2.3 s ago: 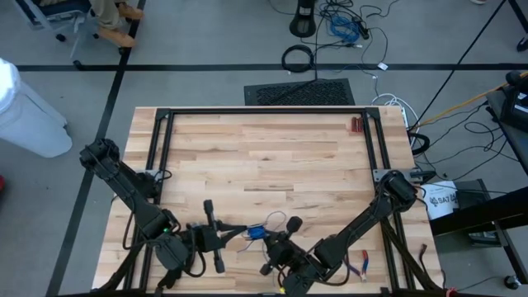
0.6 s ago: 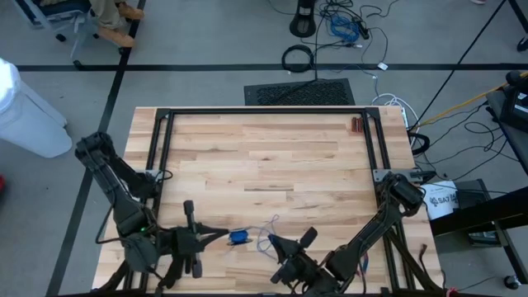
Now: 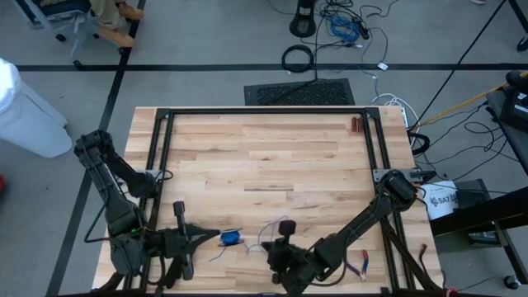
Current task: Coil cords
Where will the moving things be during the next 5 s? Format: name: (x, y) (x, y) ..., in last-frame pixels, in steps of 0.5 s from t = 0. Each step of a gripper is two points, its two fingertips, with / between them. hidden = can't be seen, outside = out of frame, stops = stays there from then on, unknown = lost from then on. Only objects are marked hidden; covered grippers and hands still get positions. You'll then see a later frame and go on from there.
spool of blue wire: (230, 238) (231, 237) (232, 236) (235, 239) (236, 240) (236, 240) (248, 229) (249, 223) (248, 218) (249, 226) (244, 241)
loose blue wire: (265, 235) (257, 231) (252, 231) (262, 228) (262, 228) (262, 228) (261, 235) (257, 235) (252, 235) (268, 234) (267, 237)
robot's left gripper: (220, 233)/(220, 233) (220, 232)/(220, 232) (221, 231)/(221, 231) (226, 234)/(226, 234) (226, 235)/(226, 235) (226, 234)/(226, 234) (238, 225)/(238, 225) (239, 219)/(239, 219) (238, 215)/(238, 215) (240, 223)/(240, 223) (233, 236)/(233, 236)
robot's right gripper: (262, 244)/(262, 243) (264, 251)/(265, 246) (254, 255)/(256, 244) (248, 247)/(252, 233) (247, 239)/(249, 233) (247, 237)/(247, 236) (245, 246)/(245, 246) (246, 258)/(246, 258) (249, 260)/(249, 260) (284, 243)/(284, 243) (284, 234)/(284, 234)

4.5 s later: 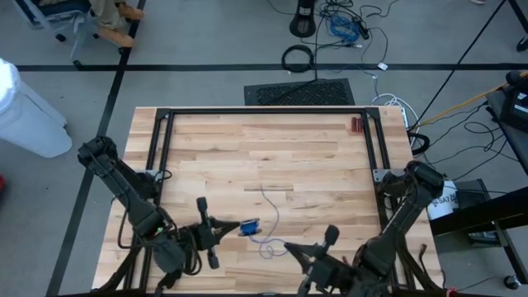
spool of blue wire: (249, 227) (243, 242) (243, 239) (243, 237) stops
robot's left gripper: (240, 224)/(240, 224) (233, 236)/(233, 236) (232, 234)/(232, 234) stops
robot's right gripper: (285, 242)/(285, 242) (283, 233)/(283, 233) (277, 243)/(279, 238) (262, 255)/(265, 243) (255, 250)/(259, 235) (259, 249)/(263, 238) (267, 264)/(270, 252) (257, 249)/(260, 238) (256, 245)/(260, 234) (250, 232)/(255, 223) (249, 227)/(250, 224)

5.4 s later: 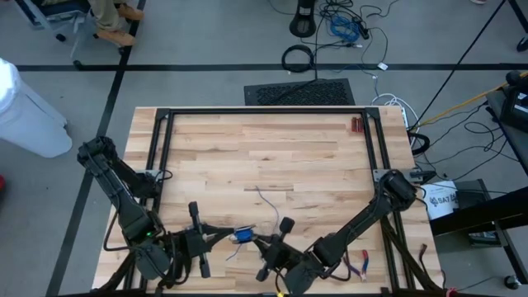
spool of blue wire: (244, 234) (243, 229) (243, 229) (243, 229) (238, 247) (229, 271) (224, 268) (219, 231) (225, 221) (232, 222) (235, 224)
loose blue wire: (265, 230) (261, 231) (264, 233) (268, 236) (271, 239) (270, 240) (268, 238) (263, 233) (252, 230) stops
robot's left gripper: (234, 230)/(234, 230) (233, 226)/(233, 226) (233, 226)/(233, 226) (233, 226)/(233, 226) (232, 240)/(232, 240) (217, 274)/(217, 274) (214, 260)/(214, 260) (208, 228)/(208, 228) (211, 219)/(211, 220) (223, 219)/(223, 219) (224, 221)/(224, 221)
robot's right gripper: (250, 235)/(250, 235) (252, 252)/(252, 252) (266, 257)/(266, 257) (289, 248)/(289, 248) (293, 249)/(293, 249) (294, 249)/(294, 249) (285, 239)/(285, 239) (276, 243)/(277, 241) (261, 244)/(264, 238) (240, 250)/(244, 237) (240, 242)/(245, 229)

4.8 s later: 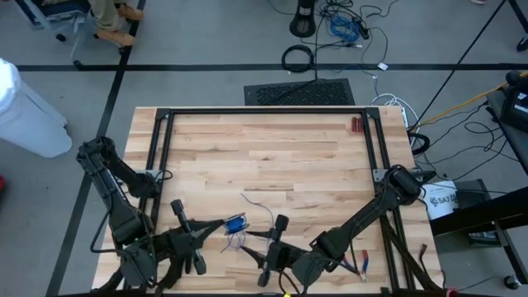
spool of blue wire: (235, 224) (235, 224) (236, 224) (237, 219) (238, 220) (238, 223) (230, 231) (225, 236) (223, 238) (225, 236) (226, 234)
loose blue wire: (253, 229) (253, 229) (253, 229) (251, 230) (255, 234) (262, 239) (264, 239) (264, 239) (262, 239) (257, 235) (252, 230)
robot's left gripper: (224, 221)/(224, 221) (224, 221)/(224, 221) (224, 222)/(224, 222) (226, 217)/(226, 217) (226, 217)/(226, 217) (226, 221)/(226, 221) (223, 224)/(223, 224) (212, 234)/(212, 234) (212, 234)/(212, 234) (213, 232)/(213, 232) (215, 231)/(215, 231)
robot's right gripper: (241, 244)/(245, 231) (240, 240)/(244, 230) (241, 237)/(242, 235) (239, 248)/(239, 248) (248, 257)/(248, 257) (276, 251)/(276, 251) (291, 244)/(291, 244) (291, 243)/(291, 243) (288, 244)/(289, 243) (271, 257)/(274, 251) (249, 257)/(251, 248)

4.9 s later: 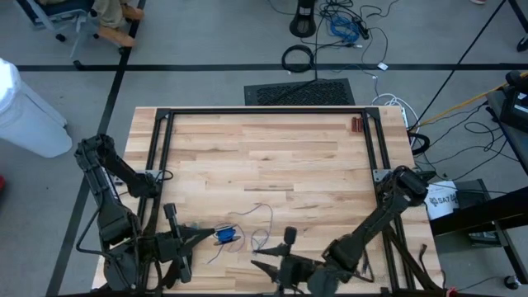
spool of blue wire: (226, 234) (226, 235) (227, 237) (230, 236) (233, 232) (237, 229) (236, 232) (232, 239) (228, 238) (226, 231) (224, 223)
loose blue wire: (252, 231) (250, 229) (249, 229) (250, 231) (253, 236) (256, 240) (262, 237) (267, 236) (265, 235) (261, 235) (257, 234)
robot's left gripper: (215, 231)/(215, 231) (215, 231)/(215, 231) (216, 233)/(216, 233) (216, 234)/(216, 234) (219, 231)/(219, 231) (226, 225)/(226, 225) (226, 228)/(226, 228) (224, 233)/(224, 233) (214, 233)/(214, 233) (207, 223)/(207, 223) (209, 217)/(209, 217)
robot's right gripper: (251, 259)/(253, 250) (241, 240)/(245, 231) (239, 236)/(243, 227) (238, 233)/(240, 228) (239, 242)/(239, 242) (244, 259)/(244, 259) (265, 254)/(265, 254) (294, 245)/(294, 245) (279, 253)/(279, 253) (270, 256)/(270, 254) (267, 248)/(269, 241)

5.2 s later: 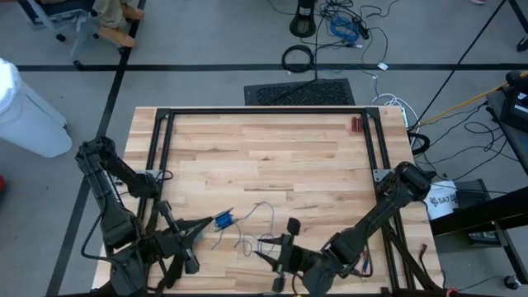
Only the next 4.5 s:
spool of blue wire: (224, 220) (231, 221) (233, 221) (233, 221) (233, 220) (235, 220) (236, 238) (227, 251) (219, 256) (218, 260)
loose blue wire: (255, 233) (256, 232) (258, 231) (258, 232) (256, 238) (254, 249) (262, 246) (267, 242) stops
robot's left gripper: (213, 218)/(213, 218) (222, 219)/(222, 219) (222, 219)/(222, 219) (222, 219)/(222, 219) (221, 218)/(222, 218) (225, 216)/(225, 216) (230, 236)/(230, 236) (217, 248)/(217, 248) (206, 253)/(206, 253) (207, 258)/(207, 258)
robot's right gripper: (254, 249)/(257, 239) (242, 238)/(246, 228) (244, 239)/(246, 234) (244, 246)/(244, 246) (246, 265)/(246, 265) (247, 284)/(247, 284) (269, 272)/(269, 272) (282, 254)/(282, 254) (275, 247)/(275, 247) (280, 236)/(280, 236)

